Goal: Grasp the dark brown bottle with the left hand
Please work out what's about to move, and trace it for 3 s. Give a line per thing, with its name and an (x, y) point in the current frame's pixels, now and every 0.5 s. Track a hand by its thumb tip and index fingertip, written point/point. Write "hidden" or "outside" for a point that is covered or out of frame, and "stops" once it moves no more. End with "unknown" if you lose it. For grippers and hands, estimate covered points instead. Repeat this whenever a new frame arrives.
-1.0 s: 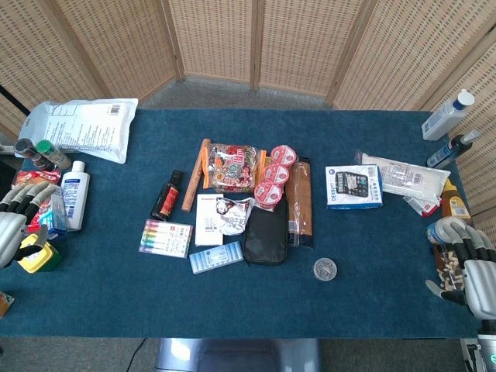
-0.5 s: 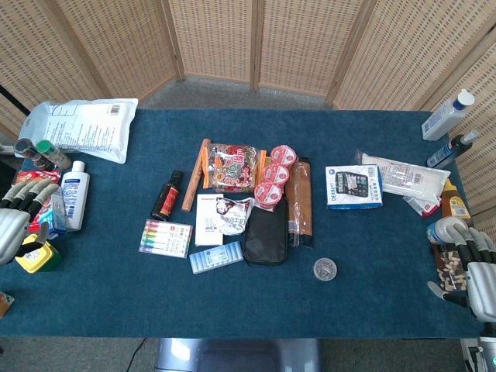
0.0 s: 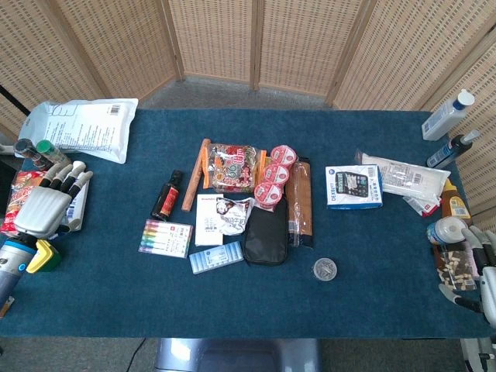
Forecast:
dark brown bottle: (167, 197) (167, 197) (167, 197) (173, 197) (176, 197) (172, 202) (164, 208)
left hand: (67, 229)/(91, 174) (112, 210)/(136, 169) (147, 207)/(172, 174) (165, 213)/(190, 180) (166, 218)/(192, 183) (163, 223)/(187, 190) (162, 224)/(176, 193)
right hand: (440, 285)/(463, 229) (453, 289)/(483, 234) (461, 293)/(494, 239) (465, 298)/(494, 244) stops

